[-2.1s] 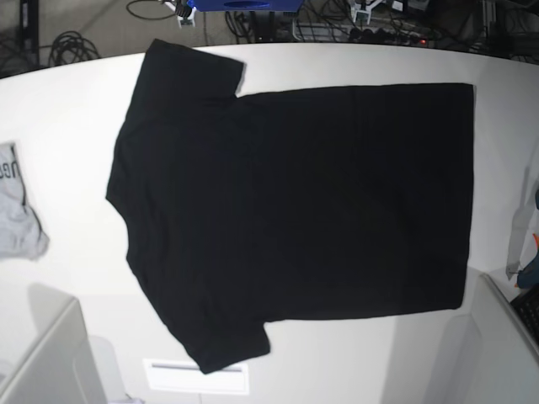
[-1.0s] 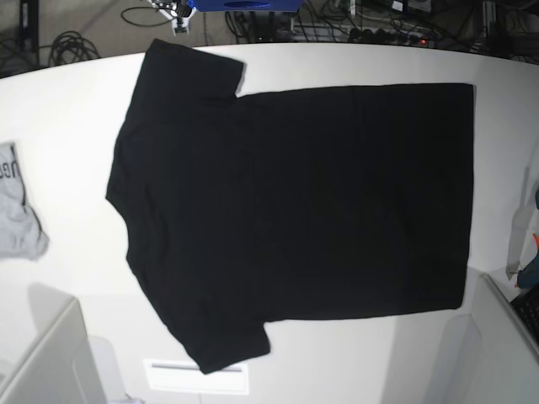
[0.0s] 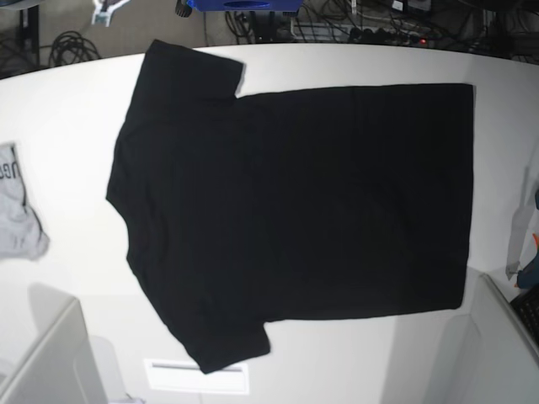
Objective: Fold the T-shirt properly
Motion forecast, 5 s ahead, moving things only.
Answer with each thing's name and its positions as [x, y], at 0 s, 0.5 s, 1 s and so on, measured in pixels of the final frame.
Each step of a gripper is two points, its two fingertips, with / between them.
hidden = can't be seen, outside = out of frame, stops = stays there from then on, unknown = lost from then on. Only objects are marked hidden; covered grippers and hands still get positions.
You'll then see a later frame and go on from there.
black T-shirt with sun print: [280, 203] [280, 203] [280, 203] [280, 203] [280, 203] [280, 203] [279, 202] [279, 202] [282, 220] [284, 238] [284, 246]
robot's left gripper: outside [448, 68]/[447, 68] [499, 63]/[481, 66] [505, 69]/[490, 75] [484, 80]/[470, 87] [474, 90]/[461, 99] [461, 100]/[460, 100] [469, 108]/[468, 108] [488, 148]/[487, 149] [484, 180]/[484, 181] [477, 200]/[476, 200]
robot's right gripper: [111, 6]/[111, 6] [68, 109]/[68, 109] [131, 111]/[113, 105] [160, 104]/[142, 100] [152, 98]/[152, 97] [153, 97]/[152, 97] [148, 92]/[147, 92] [141, 115]/[140, 115] [120, 169]/[119, 168] [136, 219]/[135, 218] [143, 239]/[142, 238]

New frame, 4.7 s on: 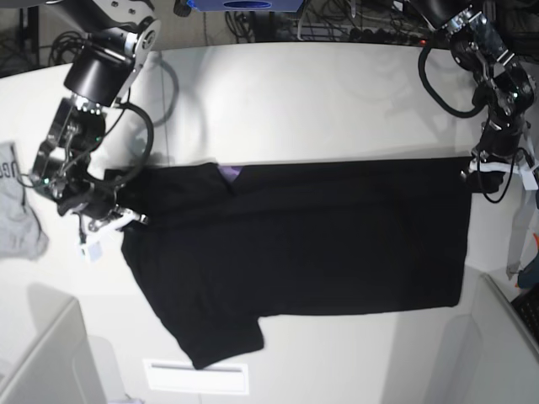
black T-shirt with sun print: [286, 245] [284, 246] [283, 247] [283, 247] [283, 247] [283, 247] [283, 234] [283, 192] [283, 148] stops
robot's left gripper: [490, 188]/[490, 189] [473, 209]/[472, 209] [509, 209]/[484, 228] [493, 144]/[479, 166] [481, 165]/[464, 185] [465, 182]/[464, 183] [474, 168]/[473, 169] [491, 125]/[490, 125] [484, 85]/[483, 86] [502, 88]/[486, 100] outside/[523, 137]
robot's right gripper: [141, 231]/[140, 231] [144, 244]/[144, 243] [109, 246]/[94, 235] [137, 159]/[121, 146] [134, 184]/[122, 169] [119, 190]/[114, 181] [107, 175]/[107, 175] [96, 120]/[95, 119] [98, 93]/[98, 92] [98, 93]/[84, 79] [91, 178]/[71, 168]

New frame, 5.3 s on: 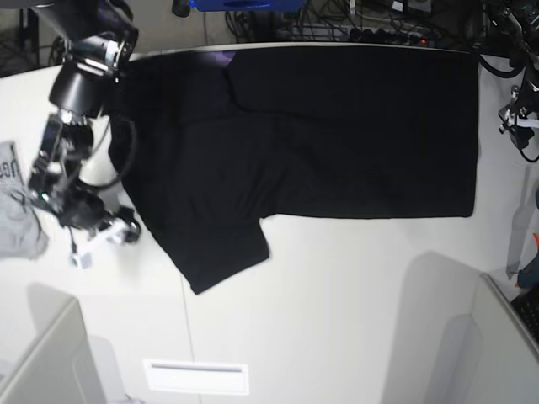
black T-shirt with sun print: [284, 145] [284, 145] [284, 145] [284, 145] [284, 145] [284, 145] [284, 145] [283, 151] [282, 151] [279, 137] [275, 119]
robot's left gripper: outside/[518, 148] outside/[526, 155] [534, 162]/[504, 182] [495, 211]/[462, 229] [481, 211]/[448, 223] [466, 216]/[458, 219] [460, 224]/[458, 224] [471, 227]/[469, 228] [468, 219]/[466, 219] [481, 210]/[479, 210] [470, 156]/[469, 156]
robot's right gripper: [134, 243]/[113, 234] [162, 253]/[141, 247] [158, 245]/[157, 245] [159, 245]/[159, 245] [159, 245]/[159, 245] [159, 245]/[159, 245] [156, 251]/[155, 251] [140, 258]/[140, 258] [129, 248]/[128, 247] [101, 234]/[101, 234] [90, 177]/[90, 177]

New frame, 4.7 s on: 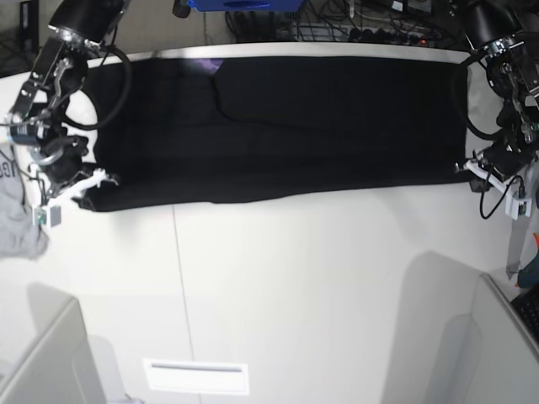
black T-shirt with sun print: [276, 129] [275, 113] [273, 105] [273, 100] [273, 100] [273, 109] [272, 139] [269, 167] [269, 167] [269, 167] [288, 164]
robot's left gripper: [475, 190]/[473, 190] [469, 138]/[468, 138] [462, 116]/[461, 116] [471, 112]/[451, 110] [454, 130]/[450, 130] [438, 112]/[438, 112] [430, 165]/[430, 165] [466, 184]/[465, 184] [500, 165]/[463, 173] [465, 168]/[430, 174] [463, 161]/[461, 161]
robot's right gripper: [91, 214]/[90, 214] [92, 154]/[92, 154] [89, 111]/[89, 111] [99, 102]/[86, 99] [81, 106]/[81, 106] [123, 111]/[123, 111] [116, 161]/[116, 161] [98, 202]/[98, 202] [98, 203]/[98, 203] [101, 195]/[101, 195] [104, 186]/[103, 186]

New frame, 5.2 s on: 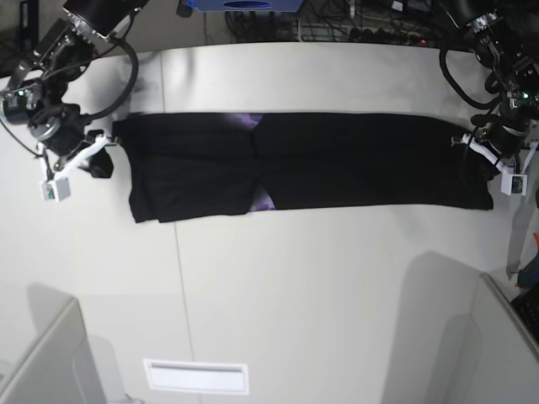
black T-shirt with sun print: [301, 162] [276, 163] [269, 163] [269, 163] [269, 163] [269, 163] [269, 163] [268, 165] [269, 173] [294, 170] [302, 170]
robot's left gripper: [478, 179]/[476, 179] [372, 169]/[369, 168] [353, 165]/[350, 164] [357, 180]/[337, 174] [368, 179]/[368, 179] [492, 141]/[492, 141] [448, 171]/[448, 171] [390, 184]/[390, 184] [366, 179]/[366, 179] [380, 171]/[379, 171] [391, 153]/[391, 153]
robot's right gripper: [105, 182]/[105, 182] [104, 182]/[104, 182] [105, 181]/[104, 181] [104, 181]/[104, 181] [99, 184]/[99, 184] [147, 191]/[118, 185] [182, 181]/[158, 177] [152, 187]/[150, 186] [220, 196]/[217, 196] [309, 188]/[305, 187] [314, 194]/[310, 194]

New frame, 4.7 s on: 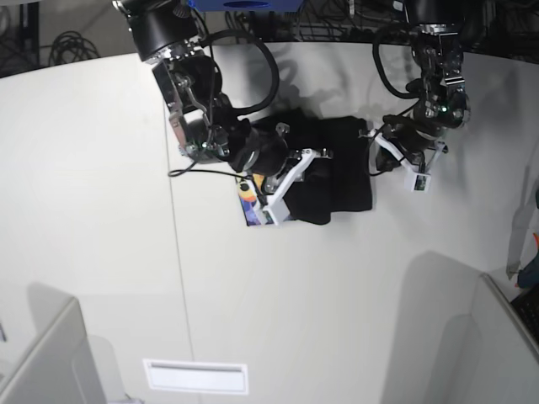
black T-shirt with sun print: [302, 169] [302, 170] [303, 170] [305, 169] [317, 164] [318, 164] [322, 163] [328, 161] [321, 155] [303, 145] [288, 137]
robot's left gripper: [380, 168]/[380, 168] [402, 144]/[402, 144] [444, 137]/[444, 137] [477, 133]/[477, 133] [478, 134]/[477, 134] [441, 147]/[411, 145] [379, 174]/[350, 184] [344, 187]/[339, 186] [295, 186]/[294, 179] [267, 172]/[269, 165] [275, 170]/[276, 163]
robot's right gripper: [321, 182]/[317, 181] [314, 198]/[310, 197] [330, 191]/[312, 190] [386, 169]/[359, 178] [416, 154]/[390, 171] [237, 210]/[237, 210] [239, 196]/[238, 196] [203, 201]/[203, 201] [186, 187]/[186, 187] [152, 174]/[152, 174] [153, 174]/[152, 174]

